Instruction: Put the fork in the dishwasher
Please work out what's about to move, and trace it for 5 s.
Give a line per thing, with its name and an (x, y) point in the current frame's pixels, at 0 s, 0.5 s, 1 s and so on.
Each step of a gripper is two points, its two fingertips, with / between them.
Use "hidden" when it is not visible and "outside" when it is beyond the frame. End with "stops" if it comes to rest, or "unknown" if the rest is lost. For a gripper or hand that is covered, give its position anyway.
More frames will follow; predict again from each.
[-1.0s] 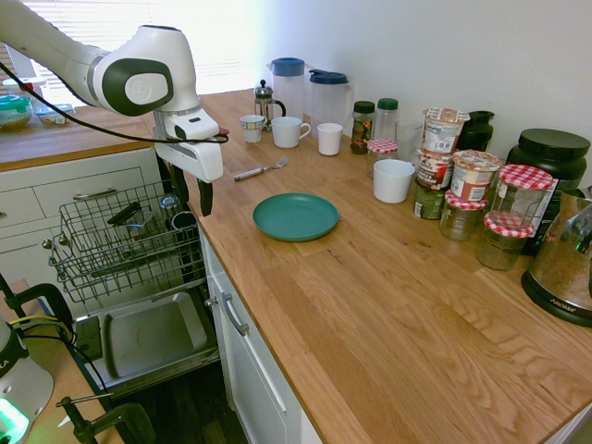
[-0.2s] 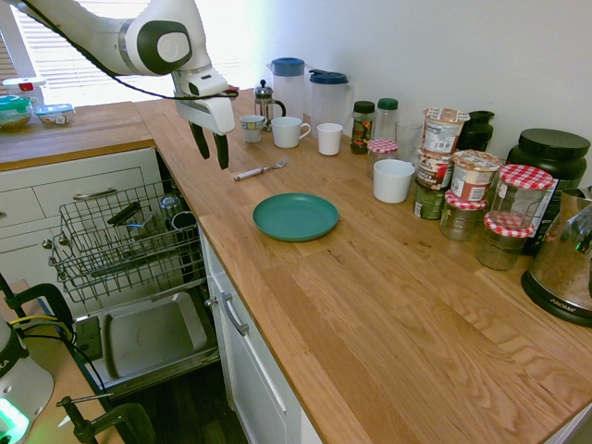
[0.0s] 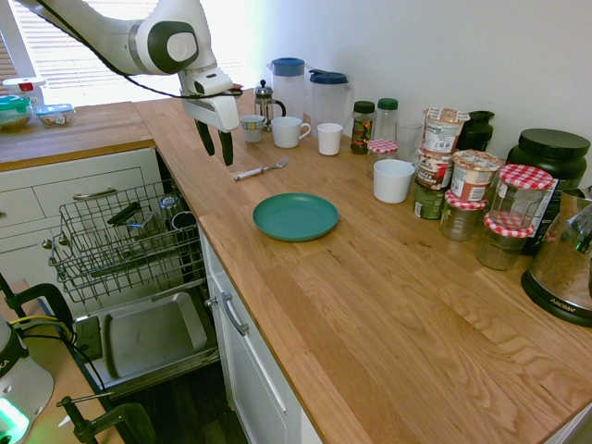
silver fork with white handle: (262, 169) (262, 169) (262, 169) (262, 169) (262, 169) (261, 169) (260, 167) (225, 140) (184, 140) (161, 149) (142, 156)
gripper: (231, 162)/(216, 153) (255, 164)/(241, 155) (266, 169)/(249, 161) (268, 173)/(252, 164) (268, 172)/(255, 166) (266, 172)/(259, 168) (261, 168)/(260, 167) (230, 141)/(229, 141) (187, 139)/(187, 139) (170, 142)/(170, 141) (141, 157)/(140, 157)

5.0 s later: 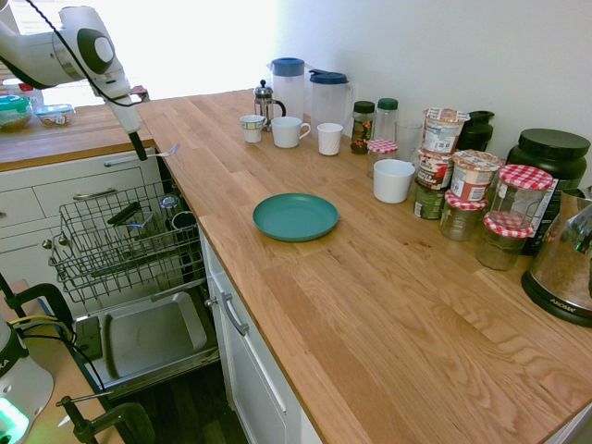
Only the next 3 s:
silver fork with white handle: (142, 156) (103, 190) (105, 222) (122, 237) (130, 244) (138, 264) (138, 264)
gripper: (141, 157)/(140, 157) (105, 186)/(104, 186) (107, 220)/(107, 219) (128, 238)/(128, 237) (134, 242)/(134, 241) (136, 243)/(135, 241) (131, 232)/(130, 225)

